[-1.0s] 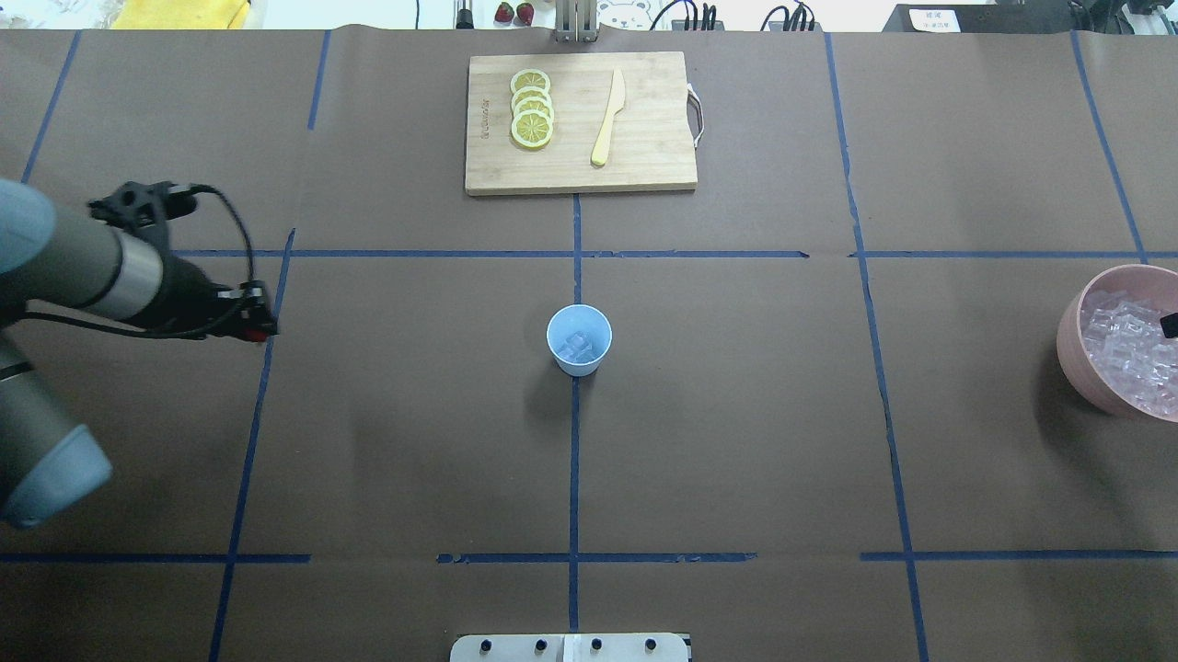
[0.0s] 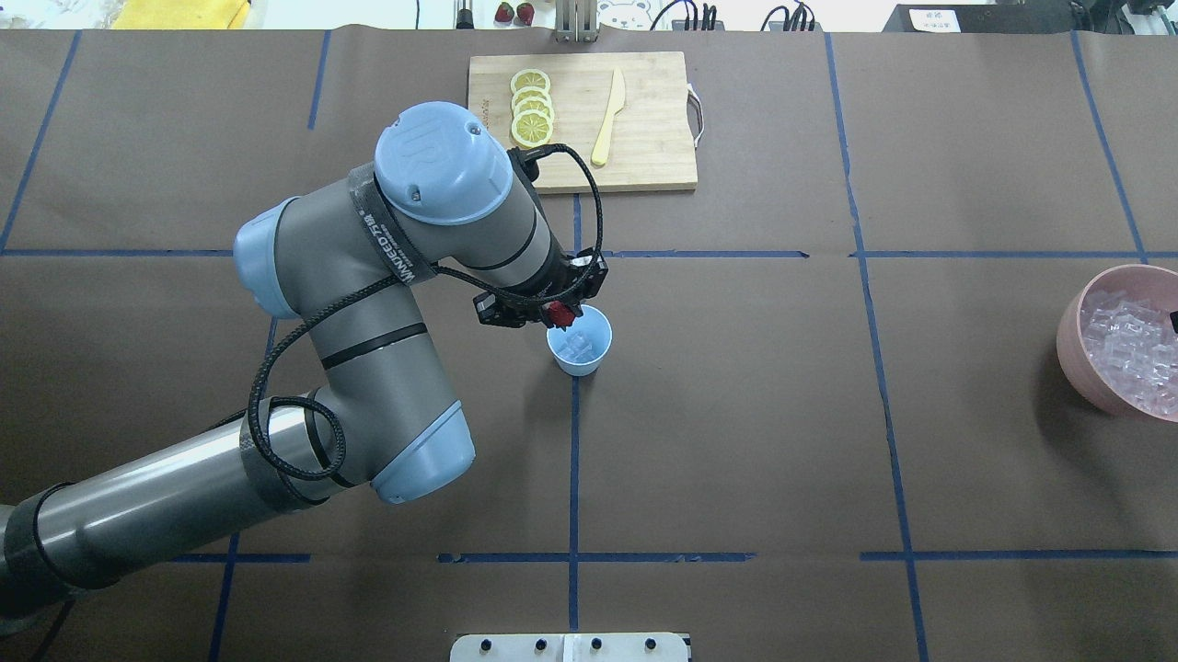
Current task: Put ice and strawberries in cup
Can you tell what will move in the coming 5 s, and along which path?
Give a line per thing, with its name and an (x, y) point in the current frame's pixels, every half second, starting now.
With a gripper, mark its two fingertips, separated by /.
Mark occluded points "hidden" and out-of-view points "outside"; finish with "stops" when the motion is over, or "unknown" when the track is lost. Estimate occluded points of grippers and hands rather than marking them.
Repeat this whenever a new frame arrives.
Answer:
red strawberry: (560, 314) (570, 319) (580, 335) stops
robot's left gripper: (552, 321)/(575, 312) (559, 325)/(583, 316) (548, 328)/(596, 310) (468, 317)/(521, 301) (173, 285)/(232, 294) outside outside outside outside outside outside
robot's right gripper: (1176, 325)/outside outside outside outside outside outside outside outside outside stops

